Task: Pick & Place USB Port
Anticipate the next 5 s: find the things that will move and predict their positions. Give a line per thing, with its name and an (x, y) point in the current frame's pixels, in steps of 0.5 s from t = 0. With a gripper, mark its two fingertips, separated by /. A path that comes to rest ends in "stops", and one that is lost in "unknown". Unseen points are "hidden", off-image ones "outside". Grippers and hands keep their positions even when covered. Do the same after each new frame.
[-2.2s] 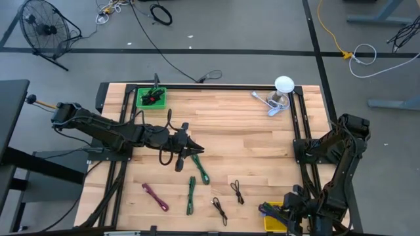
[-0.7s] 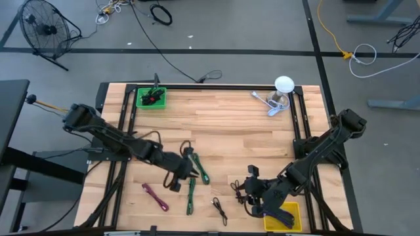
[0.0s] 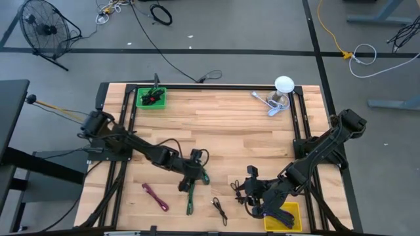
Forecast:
green coiled cable: (200, 168) (200, 168) (203, 160) (213, 151) (214, 146) (215, 147) (215, 147) (220, 148) (226, 150) (262, 187) (281, 207)
robot's left gripper: (205, 171)/(202, 178) (201, 164)/(199, 171) (201, 160)/(201, 160) (213, 152)/(213, 153) (214, 146)/(214, 147) (216, 148)/(216, 149) (216, 150)/(216, 151) (216, 149)/(215, 152) (207, 141)/(207, 144) (201, 139)/(201, 142) (201, 140)/(201, 143)
robot's right gripper: (235, 199)/(235, 191) (235, 200)/(234, 192) (235, 200)/(234, 193) (232, 191)/(232, 183) (226, 164)/(228, 156) (222, 153)/(224, 145) (220, 147)/(222, 141) (221, 143)/(221, 143) (231, 149)/(231, 149) (264, 182)/(264, 182) (282, 207)/(282, 207)

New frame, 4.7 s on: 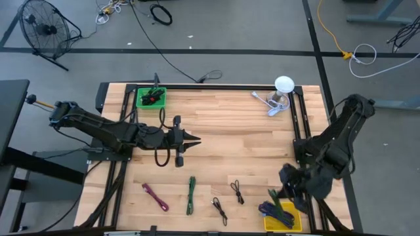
green coiled cable: (276, 202) (284, 210) (283, 209) stops
robot's left gripper: (201, 139)/(201, 142) (201, 141)/(201, 144) (200, 142)/(200, 144) (200, 142)/(200, 145) (200, 142)/(200, 145) (196, 156)/(196, 159) (189, 184)/(189, 186) (186, 193)/(187, 195) (187, 189)/(190, 194) (190, 187)/(194, 191) (191, 186)/(192, 187)
robot's right gripper: (276, 198)/(276, 198) (284, 205)/(284, 205) (286, 207)/(286, 207) (285, 208)/(285, 205) (285, 206)/(285, 201) (272, 185)/(273, 181) (264, 177)/(265, 172) (259, 179)/(260, 174) stops

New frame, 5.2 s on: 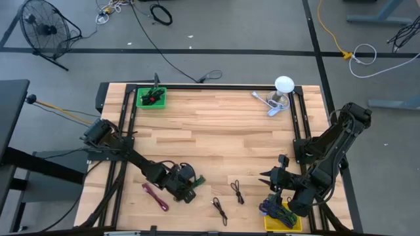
green coiled cable: (192, 187) (198, 173) (209, 165) (219, 164) (221, 163) (224, 165) (235, 168) (247, 172) (266, 194) (277, 208) (279, 211)
robot's left gripper: (193, 184)/(193, 184) (199, 172)/(199, 172) (209, 162)/(209, 162) (220, 162)/(220, 162) (222, 161)/(222, 161) (222, 161)/(222, 161) (222, 160)/(222, 161) (218, 159)/(218, 160) stops
robot's right gripper: (259, 179)/(260, 175) (258, 179)/(259, 174) (249, 175)/(250, 170) (236, 164)/(238, 159) (228, 164)/(229, 159) (224, 161)/(225, 159) (225, 160)/(225, 160) (247, 163)/(247, 163) (265, 186)/(265, 186) (275, 206)/(275, 206) (277, 208)/(277, 208)

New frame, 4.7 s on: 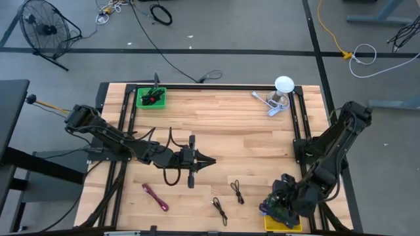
maroon coiled cable: (156, 197) (156, 197) (156, 197) (156, 197) (156, 197) (156, 197) (156, 197) (156, 197) (156, 197) (156, 196) (169, 185)
robot's left gripper: (216, 161)/(216, 162) (216, 161)/(216, 163) (216, 161)/(216, 163) (216, 161)/(216, 163) (214, 166)/(214, 167) (185, 198)/(185, 199) (163, 203)/(163, 205) (163, 200)/(162, 206) (159, 197)/(157, 204) (159, 195)/(157, 201) (171, 186)/(171, 187)
robot's right gripper: (276, 207)/(276, 207) (277, 207)/(277, 207) (279, 207)/(279, 207) (276, 207)/(277, 204) (271, 205)/(271, 200) (249, 204)/(248, 198) (242, 203)/(241, 197) stops

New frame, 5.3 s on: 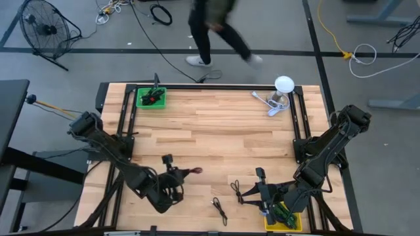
maroon coiled cable: (186, 173) (211, 176) (217, 166) (222, 160) (231, 156) (258, 167) (278, 201) (280, 205) stops
robot's left gripper: (189, 172)/(189, 173) (216, 176)/(216, 177) (227, 166)/(227, 167) (228, 164)/(228, 165) (226, 159)/(227, 163) (209, 153)/(211, 157) (202, 155)/(204, 158) stops
robot's right gripper: (242, 203)/(241, 197) (234, 185)/(234, 179) (227, 175)/(228, 164) (227, 161)/(228, 158) (233, 155)/(233, 155) (260, 165)/(260, 165) (276, 197)/(276, 197) (278, 205)/(278, 205) (279, 207)/(279, 207) (280, 209)/(280, 207) (281, 208)/(282, 204)

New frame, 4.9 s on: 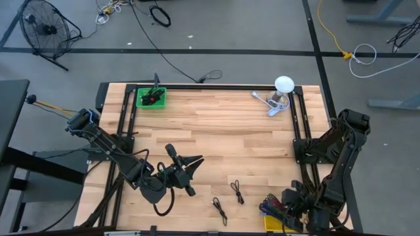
black USB cable: (237, 192) (237, 192) (237, 192) (237, 192) (237, 192) (237, 192) (237, 192) (237, 192) (236, 193) (236, 192) (233, 172)
robot's right gripper: (280, 210)/(281, 206) (281, 205)/(282, 201) (268, 195)/(269, 191) (250, 194)/(251, 190) (241, 194)/(243, 186) (237, 195)/(239, 187) (236, 199)/(237, 192) (234, 203)/(235, 195) (233, 201)/(235, 194) (235, 195)/(235, 194) (235, 174)/(235, 173)

